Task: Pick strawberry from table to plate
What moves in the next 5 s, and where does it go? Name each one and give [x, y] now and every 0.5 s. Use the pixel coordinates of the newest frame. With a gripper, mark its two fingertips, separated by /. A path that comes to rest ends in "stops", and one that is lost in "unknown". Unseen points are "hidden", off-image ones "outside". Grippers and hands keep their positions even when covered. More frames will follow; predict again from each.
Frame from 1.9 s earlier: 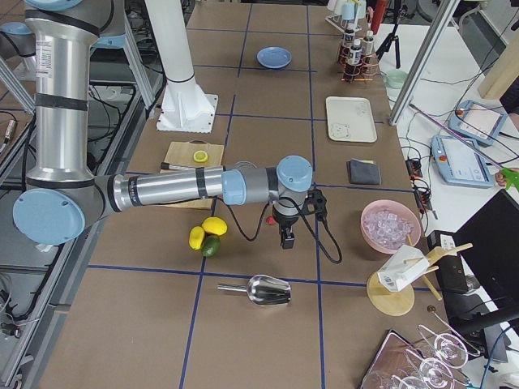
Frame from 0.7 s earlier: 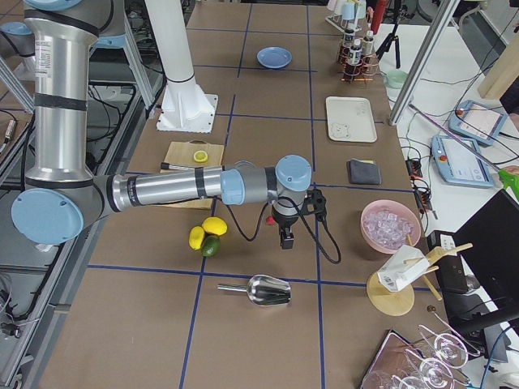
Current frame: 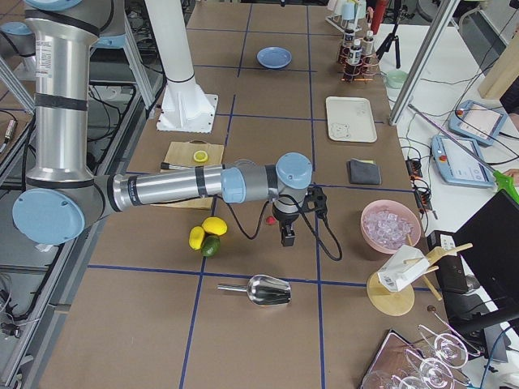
blue plate: [274, 58] [274, 58] [274, 58] [274, 58] [273, 58] [280, 64] [280, 73] [272, 102] [270, 112] stops
robot's left gripper: [289, 3]/[284, 6] [285, 25]/[281, 29] [280, 40]/[277, 45] [278, 46]/[275, 50] [276, 50]/[276, 50] [282, 53]/[282, 53] [275, 79]/[275, 79] [270, 98]/[270, 98] stops
robot's right gripper: [280, 216]/[285, 241] [280, 216]/[285, 241] [281, 217]/[287, 242] [281, 216]/[287, 242] [281, 215]/[287, 241] [281, 215]/[287, 240] [281, 214]/[287, 240] [281, 213]/[287, 239] [281, 212]/[288, 237] [281, 211]/[287, 237] [279, 206]/[284, 230]

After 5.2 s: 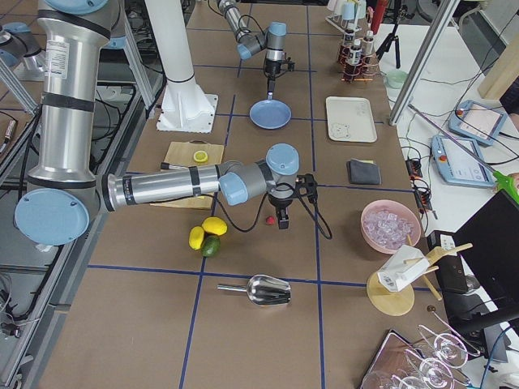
red strawberry: [270, 220] hidden hidden hidden hidden hidden hidden hidden hidden [271, 112] [271, 114]
robot's left gripper: [270, 96]/[270, 98] [272, 92]/[272, 95] [280, 78]/[281, 80] [282, 72]/[282, 74] [282, 71]/[282, 73] [284, 65]/[284, 67] [287, 37]/[285, 41] [287, 32]/[284, 36] stops
robot's right gripper: [278, 203]/[282, 226] [271, 205]/[274, 225] [266, 211]/[268, 230] [269, 211]/[271, 230] [270, 216]/[271, 224] [275, 188]/[276, 195] [275, 140]/[274, 146] [267, 105]/[266, 110] [271, 106]/[269, 111] [271, 112]/[270, 116] [271, 114]/[269, 118]

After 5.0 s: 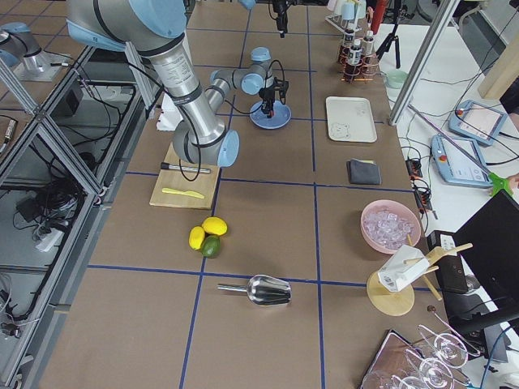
robot's left gripper: [287, 32]/[284, 36] [287, 32]/[284, 36] [288, 32]/[285, 36] [286, 29]/[282, 33] [286, 15]/[280, 19] [289, 1]/[283, 6] outside stops
robot's right gripper: [271, 114]/[269, 118] [272, 114]/[269, 120] [272, 106]/[268, 118] [275, 113]/[272, 128] [283, 155]/[285, 174] [285, 204]/[292, 228] [282, 221]/[288, 247] stops

